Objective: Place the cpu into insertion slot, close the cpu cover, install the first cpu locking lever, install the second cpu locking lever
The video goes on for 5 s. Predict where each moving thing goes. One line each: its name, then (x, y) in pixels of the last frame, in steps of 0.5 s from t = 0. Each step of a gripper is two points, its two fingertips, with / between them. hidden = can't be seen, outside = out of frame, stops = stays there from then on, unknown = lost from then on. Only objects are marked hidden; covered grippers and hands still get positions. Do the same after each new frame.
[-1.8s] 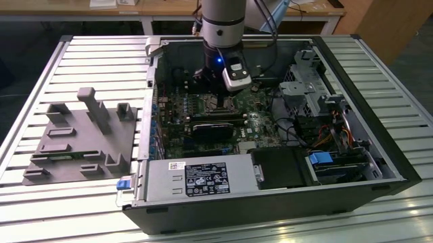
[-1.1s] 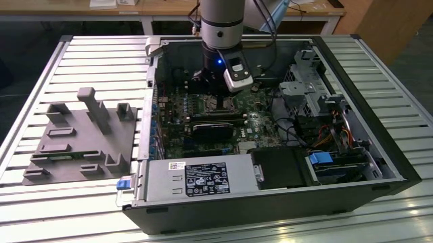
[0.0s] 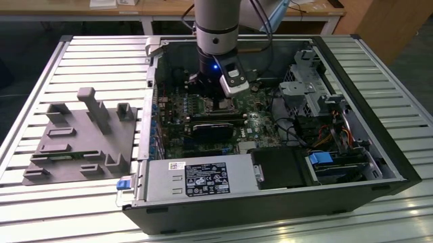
gripper: (217, 111)/(217, 111) (215, 111)/(215, 111) (214, 112)/(214, 112) (213, 112)/(213, 112) (213, 113)/(213, 113) (213, 113)/(212, 113) (212, 114)/(212, 114) (212, 115)/(212, 115) (211, 115)/(211, 115) stops

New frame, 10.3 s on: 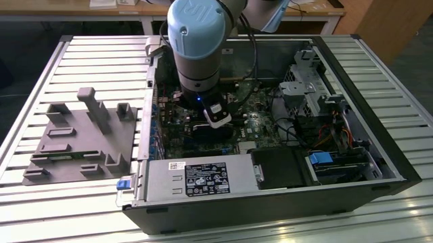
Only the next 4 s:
gripper: (202, 115)/(202, 115) (204, 115)/(204, 115) (209, 115)/(209, 115) (213, 114)/(213, 114) (215, 114)/(215, 114) (215, 112)/(215, 112) (215, 109)/(215, 109) (217, 110)/(217, 110) (220, 112)/(220, 112)

